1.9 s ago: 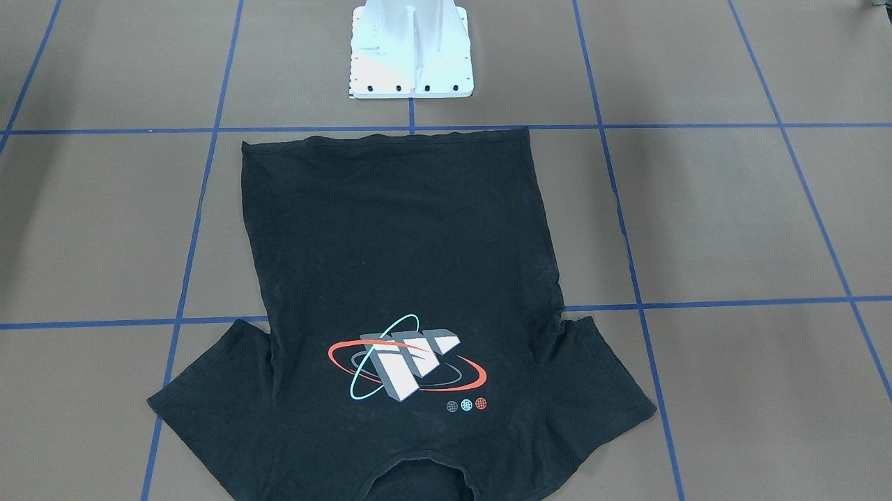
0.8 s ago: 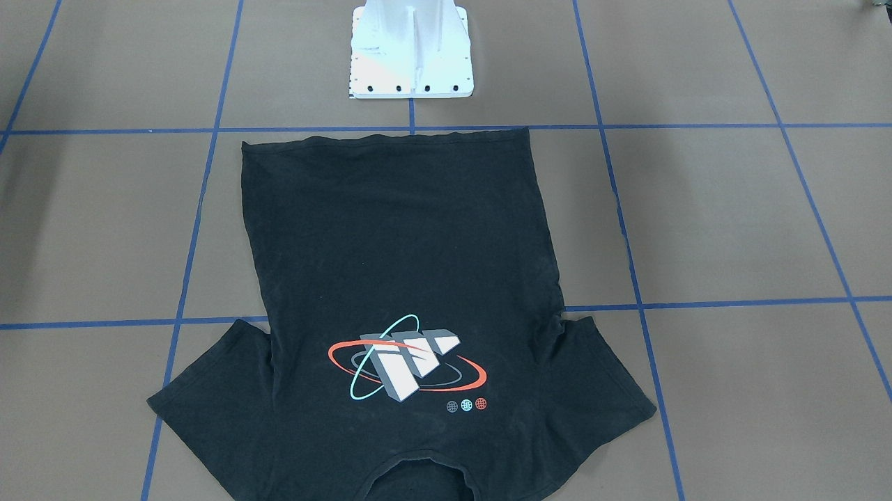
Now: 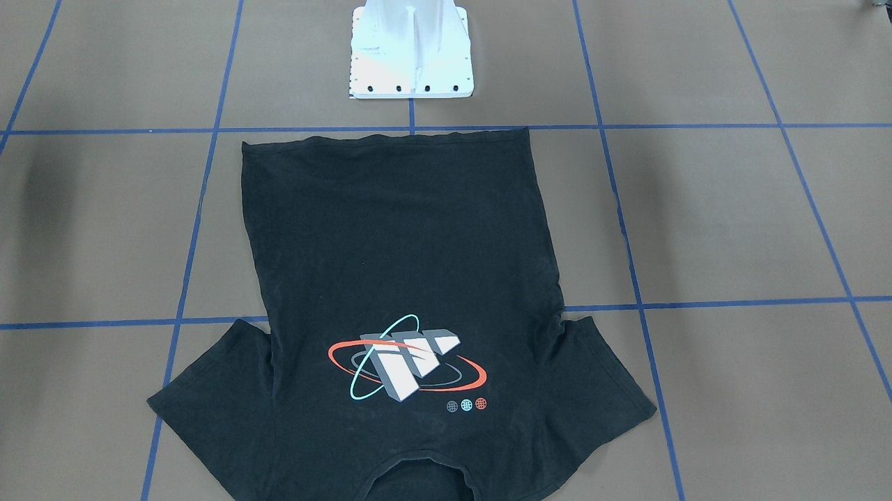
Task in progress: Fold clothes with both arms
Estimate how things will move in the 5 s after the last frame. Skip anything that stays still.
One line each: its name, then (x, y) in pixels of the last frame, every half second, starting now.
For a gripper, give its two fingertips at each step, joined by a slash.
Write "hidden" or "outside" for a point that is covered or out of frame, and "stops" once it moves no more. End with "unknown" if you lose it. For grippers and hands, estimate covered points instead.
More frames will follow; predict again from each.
robot's left gripper: outside outside outside/(886, 244) stops
robot's right gripper: outside (9, 286)/outside (97, 340)/(37, 348) (160, 374)/(107, 379) (173, 394)/(126, 398) (173, 396)/(136, 399) (168, 397)/(144, 399) (163, 398)/(148, 399) (155, 400)/(155, 400) (177, 402)/(177, 402) (260, 401)/(260, 401)

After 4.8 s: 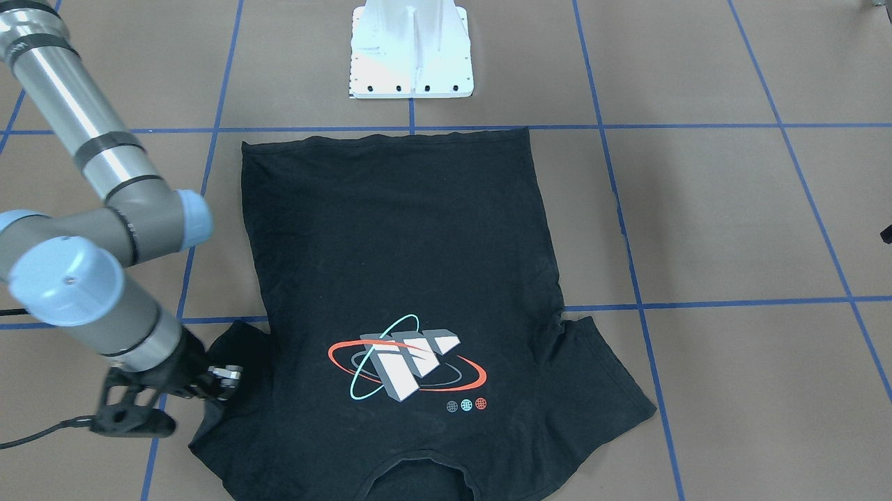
robot's left gripper: outside/(885, 241) outside/(884, 241) outside/(884, 240) outside/(884, 240) outside/(882, 243) (866, 296)/(809, 267) (757, 329)/(703, 312) (710, 368)/(657, 359) (683, 390)/(631, 392) (696, 407)/(643, 410) (673, 406)/(629, 407)
robot's right gripper: (227, 402)/(227, 402) (289, 402)/(289, 402) (325, 398)/(325, 398) (342, 394)/(328, 392) (364, 397)/(310, 390) (315, 386)/(250, 382) (172, 332)/(104, 340) (63, 292)/outside (54, 289)/outside stops

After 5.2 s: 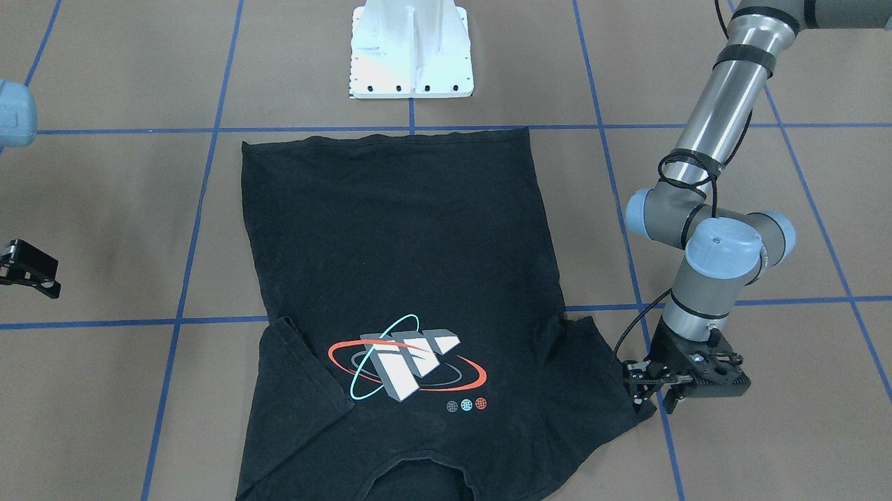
robot's left gripper: (668, 409)/(634, 409) (673, 413)/(645, 414) (667, 410)/(640, 410) (662, 410)/(644, 410) (661, 409)/(645, 409) (659, 409)/(644, 410) (658, 409)/(645, 410) (656, 410)/(647, 410) (651, 410)/(651, 410) (634, 414)/(633, 414) (556, 406)/(556, 406)

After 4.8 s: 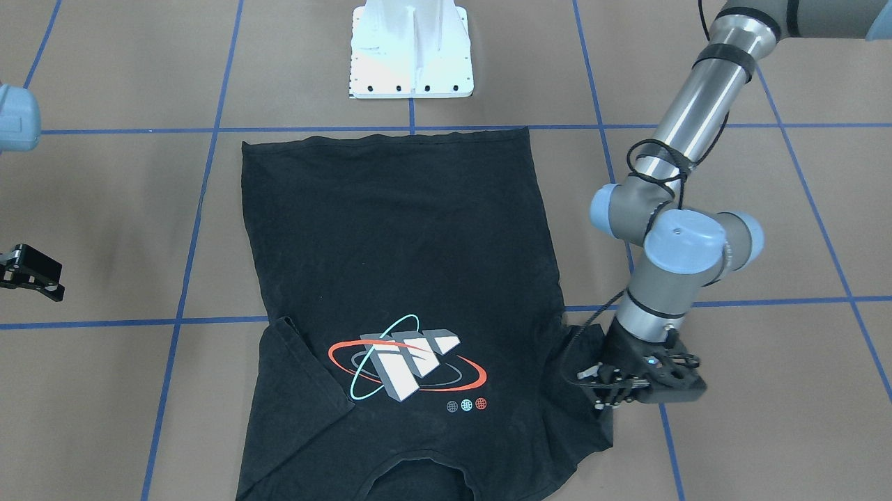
robot's left gripper: (600, 416)/(600, 416) (508, 389)/(507, 389) (477, 387)/(477, 387) (468, 395)/(468, 395) (459, 397)/(459, 397) (455, 386)/(436, 393) (466, 335)/(415, 339) (529, 258)/(482, 253) (563, 184)/(520, 175) (560, 143)/(520, 138) (545, 118)/(504, 118)
robot's right gripper: (59, 295)/outside (59, 295)/outside (59, 295)/outside (59, 295)/outside (59, 295)/outside (59, 294)/outside (65, 274)/outside (107, 210)/(49, 212) (158, 158)/(103, 159) (183, 129)/(130, 128) (207, 124)/(156, 122)

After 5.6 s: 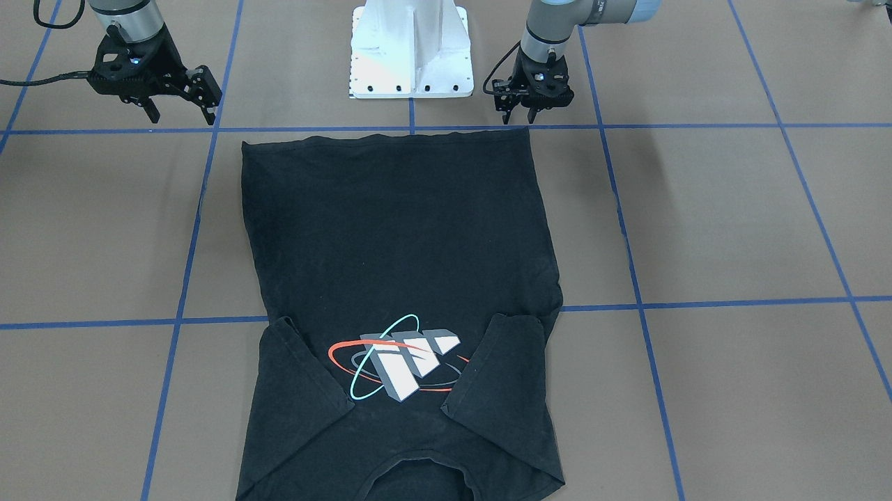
robot's left gripper: (531, 122)/(504, 123) (529, 125)/(509, 125) (532, 129)/(512, 129) (532, 132)/(516, 132) (533, 136)/(518, 135) stops
robot's right gripper: (211, 123)/(159, 121) (211, 123)/(160, 122) (212, 123)/(160, 122) (212, 123)/(161, 122) (212, 123)/(161, 121) (213, 123)/(161, 121) (212, 123)/(161, 121) (212, 123)/(161, 122) (212, 123)/(161, 122) (213, 123)/(162, 122) (227, 128)/(177, 126)

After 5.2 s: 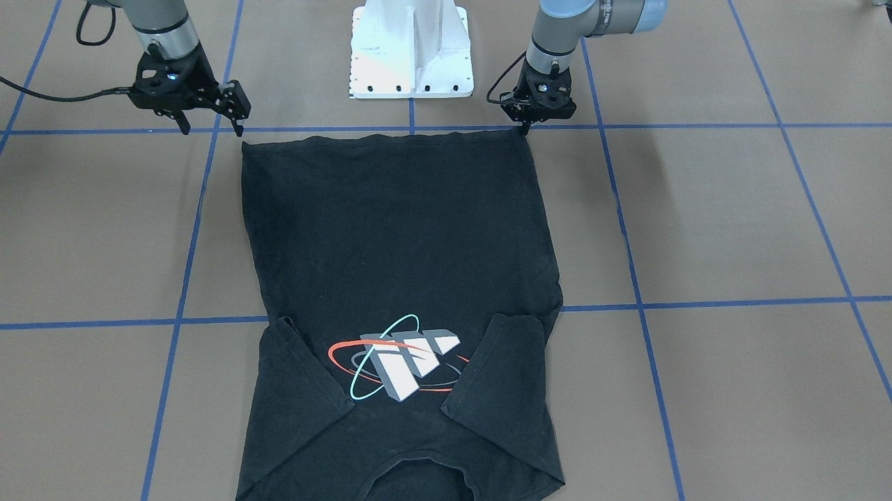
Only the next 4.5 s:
robot's left gripper: (523, 134)/(522, 134) (521, 132)/(521, 132) (521, 132)/(520, 132) (521, 132)/(520, 132) (521, 131)/(520, 131) (520, 130)/(519, 130) (520, 130)/(520, 130) (520, 130)/(519, 130) (519, 128)/(518, 128) (515, 105)/(514, 105)
robot's right gripper: (239, 135)/(190, 133) (261, 149)/(216, 149) (262, 151)/(226, 151) (260, 152)/(227, 151) (259, 151)/(232, 151) (258, 150)/(235, 149) (256, 149)/(238, 149) (250, 150)/(244, 150) (249, 147)/(249, 147) (247, 129)/(247, 129)

